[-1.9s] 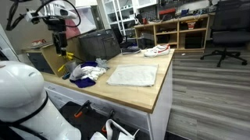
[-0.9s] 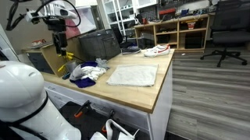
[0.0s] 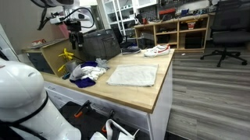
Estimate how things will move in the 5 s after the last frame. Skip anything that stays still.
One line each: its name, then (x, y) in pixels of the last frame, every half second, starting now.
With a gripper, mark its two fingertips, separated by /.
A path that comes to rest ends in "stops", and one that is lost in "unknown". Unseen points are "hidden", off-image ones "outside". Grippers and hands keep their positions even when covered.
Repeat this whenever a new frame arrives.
gripper: (81, 51)/(75, 49) (91, 50)/(85, 49) (102, 49)/(96, 49) (117, 47)/(110, 47) (129, 48)/(124, 48) (136, 47)/(131, 47) (136, 48)/(131, 47) (142, 54)/(139, 52) (153, 60)/(152, 57) (158, 65)/(159, 61) (158, 68)/(160, 64)

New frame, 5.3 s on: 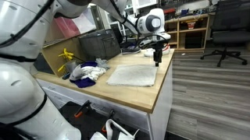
gripper: (158, 66)/(160, 63) (154, 65)/(157, 61) (152, 64)/(155, 60) (154, 65)/(157, 62) (156, 68)/(159, 65) (156, 68)/(158, 65) (155, 68)/(156, 67) (152, 60)/(152, 60) (142, 54)/(142, 54) (137, 59)/(137, 59) (131, 61)/(131, 61)

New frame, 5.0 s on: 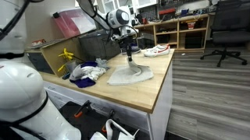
light grey towel: (130, 73) (128, 74) (128, 74) (126, 74) (125, 74) (123, 74) stops
gripper: (131, 61)/(131, 61) (125, 62)/(125, 62) (123, 62)/(123, 62) (119, 64)/(119, 64) (118, 63)/(119, 63) (119, 62)/(120, 61) (117, 66)/(118, 66) (116, 67)/(118, 66) (115, 61)/(120, 57) (117, 61)/(123, 58) (124, 70)/(128, 68)

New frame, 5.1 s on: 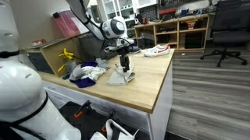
gripper: (126, 72)/(128, 70) (127, 78)/(127, 73) (126, 78)/(124, 73) (126, 77)/(124, 72) (126, 76)/(125, 71) (129, 77)/(127, 72) (129, 76)/(127, 74) (128, 74)/(128, 74) (125, 73)/(125, 73) (119, 69)/(119, 69) (112, 73)/(112, 72)

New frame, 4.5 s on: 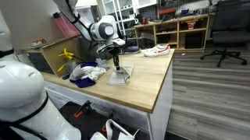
gripper: (119, 69)/(119, 69) (112, 73)/(112, 73) (108, 76)/(109, 73) (110, 70)/(110, 67) (119, 60)/(116, 60) (127, 56)/(121, 58) (128, 55)/(123, 57) (128, 57)/(123, 58) (128, 57)/(123, 58) (129, 59)/(122, 60) (127, 65)/(122, 66)

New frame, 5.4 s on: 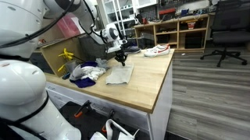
light grey towel: (120, 74) (121, 74) (122, 73) (122, 73) (122, 73) (122, 73) (126, 73) (133, 73) (136, 73) stops
gripper: (124, 65)/(124, 66) (124, 67)/(124, 67) (133, 64)/(133, 64) (142, 63)/(142, 63) (131, 61)/(131, 61) (127, 67)/(127, 67) (131, 67)/(131, 67) (145, 68)/(145, 68) (150, 69)/(149, 69) (145, 67)/(144, 67) (134, 69)/(134, 69)

